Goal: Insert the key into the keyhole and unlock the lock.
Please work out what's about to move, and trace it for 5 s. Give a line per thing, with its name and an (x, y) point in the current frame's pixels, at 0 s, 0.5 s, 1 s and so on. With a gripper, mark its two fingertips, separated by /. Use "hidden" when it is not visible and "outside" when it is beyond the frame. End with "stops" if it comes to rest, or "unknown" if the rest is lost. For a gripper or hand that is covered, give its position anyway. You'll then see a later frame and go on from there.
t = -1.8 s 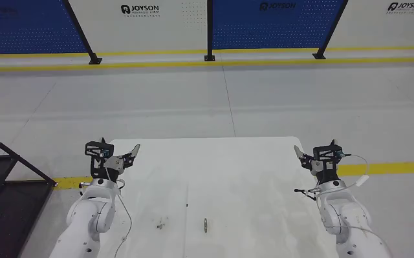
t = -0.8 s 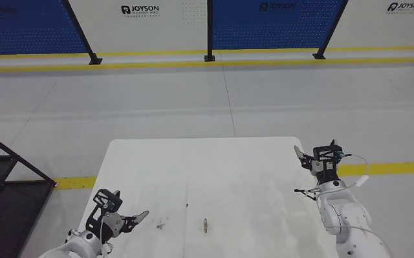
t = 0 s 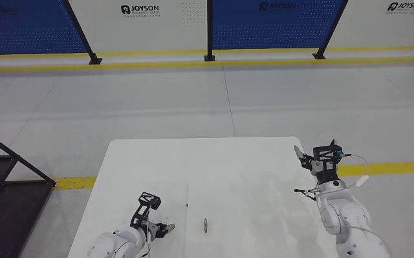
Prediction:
small silver key: (160, 224) (160, 224) (161, 224) hidden (162, 208) (164, 208) (162, 208) (162, 208) (162, 208) (162, 208) (165, 206)
brass padlock: (206, 225) (206, 225) (206, 225) (206, 225) (206, 225) (206, 225) (206, 225) (206, 225) (206, 225) (205, 222) (209, 202)
robot's left gripper: (146, 216)/(176, 228) (149, 220)/(172, 231) (156, 222)/(167, 227) (161, 222)/(162, 223) (161, 218)/(162, 218) (167, 206)/(167, 207) (162, 206)/(162, 207) (162, 206)/(162, 207) (162, 206)/(162, 207) (162, 206)/(162, 207) (162, 202)/(162, 203)
robot's right gripper: (292, 148)/(334, 143) (292, 148)/(334, 143) (292, 148)/(334, 143) (292, 148)/(334, 143) (292, 148)/(334, 143) (292, 148)/(334, 143) (239, 201)/(269, 175) (197, 253)/(219, 217) (192, 243)/(213, 215) (201, 222)/(202, 222) (206, 196)/(207, 195)

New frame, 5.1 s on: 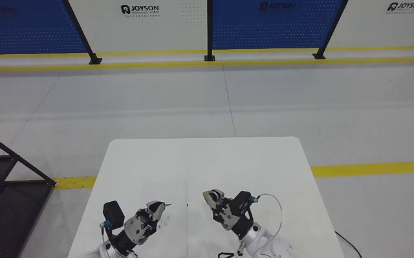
small silver key: (166, 205) (166, 205) (167, 203) (175, 205) (180, 206) (183, 205) (184, 204) (185, 203) (185, 202) stops
brass padlock: (210, 197) (210, 197) (202, 201) (203, 204) (203, 201) (201, 199) (200, 200) (200, 199) (202, 197) (204, 195) (206, 192)
robot's left gripper: (164, 203)/(165, 203) (165, 203)/(165, 203) (163, 201)/(163, 201) (170, 202)/(170, 202) (177, 203)/(177, 203) (178, 202)/(178, 202) (178, 200)/(178, 200) (179, 200)/(179, 200) (179, 198)/(179, 199) (182, 199)/(182, 199) (184, 197)/(184, 197)
robot's right gripper: (207, 194)/(207, 193) (207, 193)/(207, 193) (199, 196)/(199, 196) (199, 200)/(200, 199) (200, 195)/(200, 194) (197, 195)/(197, 194) (196, 196)/(196, 195) (197, 194)/(197, 194) (198, 192)/(199, 191) (201, 190)/(201, 190) (200, 187)/(200, 186)

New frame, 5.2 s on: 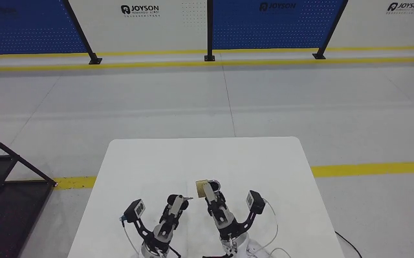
brass padlock: (207, 188) (204, 189) (202, 190) (200, 190) (199, 192) (202, 191) (202, 191) (200, 190) (199, 192) (201, 192) (201, 194)
robot's left gripper: (181, 196)/(181, 196) (181, 194)/(181, 194) (179, 192)/(179, 192) (180, 192)/(180, 192) (183, 189)/(181, 196) (180, 186)/(175, 202) (183, 188)/(181, 196) (183, 192)/(183, 193) (184, 193)/(184, 194) (187, 195)/(187, 196) (188, 199)/(188, 199)
robot's right gripper: (204, 183)/(204, 182) (201, 184)/(201, 183) (199, 185)/(199, 184) (196, 185)/(196, 185) (195, 187)/(195, 186) (199, 186)/(199, 186) (199, 185)/(199, 185) (197, 185)/(197, 185) (194, 188)/(194, 188) (196, 188)/(196, 188) (197, 189)/(198, 189)

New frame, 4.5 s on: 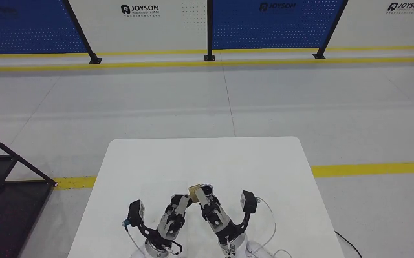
brass padlock: (201, 192) (201, 194) (202, 195) (203, 197) (202, 198) (202, 199) stops
robot's left gripper: (186, 195)/(186, 196) (188, 199)/(188, 199) (186, 195)/(190, 205) (184, 201)/(184, 207) (184, 196)/(183, 205) (187, 200)/(186, 206) (188, 204)/(188, 205) (185, 203)/(185, 203) stops

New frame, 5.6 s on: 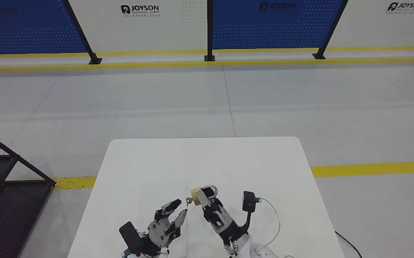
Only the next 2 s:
small silver key: (191, 200) (177, 213) (166, 227) hidden (169, 226)
brass padlock: (203, 195) (183, 205) (171, 217) (174, 217) (174, 217)
robot's left gripper: (176, 198)/(188, 212) (150, 198)/(153, 227) (131, 195)/(138, 216) stops
robot's right gripper: (198, 190)/(198, 190) (178, 203)/(178, 203) (162, 220)/(163, 220) (155, 222)/(182, 208) (178, 222)/(200, 201)

